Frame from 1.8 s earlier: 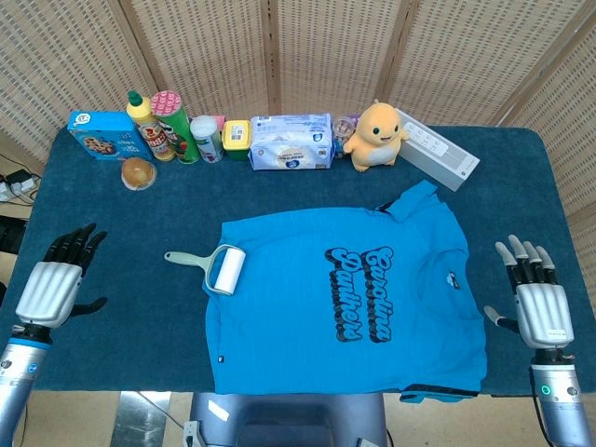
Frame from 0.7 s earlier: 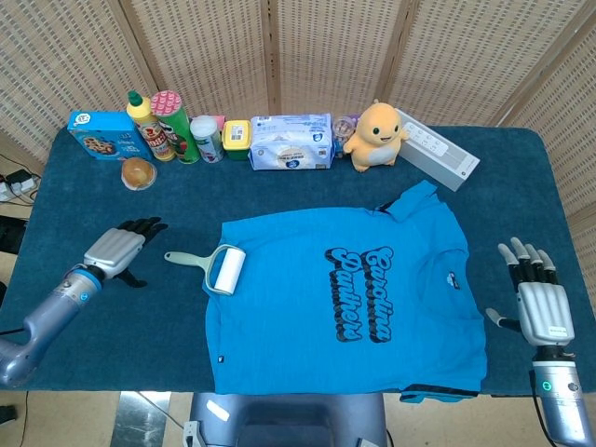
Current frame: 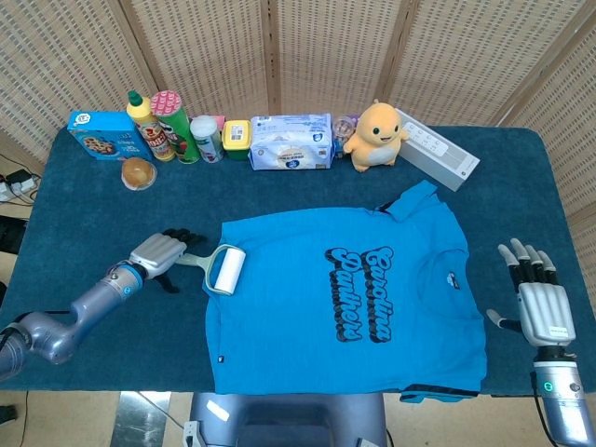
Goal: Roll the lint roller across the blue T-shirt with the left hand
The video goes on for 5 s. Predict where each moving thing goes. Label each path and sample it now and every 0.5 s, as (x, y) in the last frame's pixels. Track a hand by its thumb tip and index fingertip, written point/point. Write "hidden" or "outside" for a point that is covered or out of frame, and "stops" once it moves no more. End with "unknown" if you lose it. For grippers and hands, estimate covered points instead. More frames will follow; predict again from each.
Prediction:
pale green lint roller: (212, 266) (212, 269) (214, 275) (217, 272) (218, 270) (216, 266) (218, 257) (230, 253) (239, 256) (251, 257) (266, 256)
left robot hand: (179, 291)/(206, 239) (185, 298)/(205, 255) (197, 297)/(207, 265) (203, 288)/(210, 263) (207, 280)/(213, 261) (203, 273)/(211, 258) (203, 264)/(212, 248) (214, 261)/(225, 243) (224, 265)/(235, 248) (237, 267)/(248, 249) (253, 268)/(263, 249)
right robot hand: (488, 311)/(500, 246) (488, 311)/(501, 245) (489, 311)/(503, 245) (489, 311)/(503, 245) (490, 311)/(504, 245) (489, 312)/(504, 245) (488, 313)/(503, 246) (490, 311)/(506, 244) (492, 311)/(509, 244) (495, 310)/(514, 243) (498, 309)/(519, 241)

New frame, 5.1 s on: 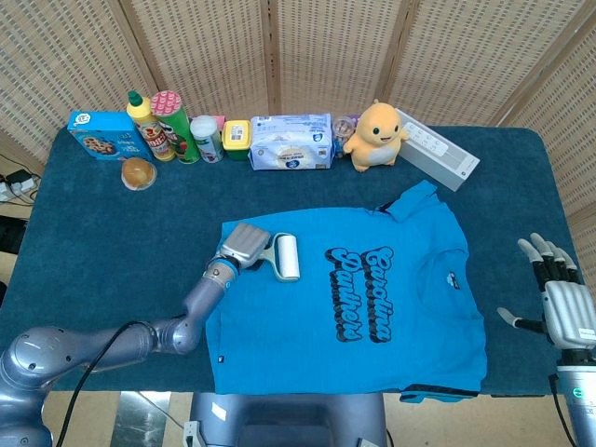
pale green lint roller: (270, 256) (285, 254) (300, 255) (307, 254) (318, 254) (327, 255) (312, 254) (289, 250) (268, 250) (239, 250) (227, 250)
left robot hand: (257, 267)/(267, 249) (273, 265)/(283, 247) (290, 265)/(300, 247) (297, 264)/(308, 245) (307, 264)/(319, 245) (317, 265)/(327, 246) (299, 267)/(312, 248) (274, 264)/(287, 245) (253, 265)/(266, 246) (226, 263)/(237, 244) (213, 263)/(225, 243)

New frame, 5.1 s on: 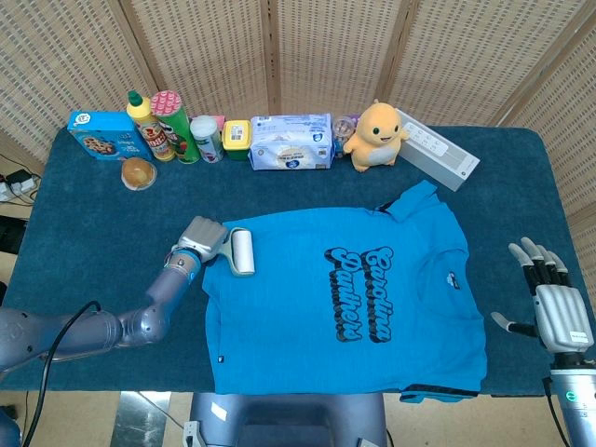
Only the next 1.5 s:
pale green lint roller: (225, 250) (215, 260) (207, 261) (207, 261)
left robot hand: (211, 264)/(223, 243) (200, 269)/(217, 212) (184, 270)/(211, 216) (162, 277)/(183, 221)
right robot hand: (493, 314)/(510, 245) (491, 316)/(508, 247) (486, 319)/(502, 250) (485, 324)/(497, 254)

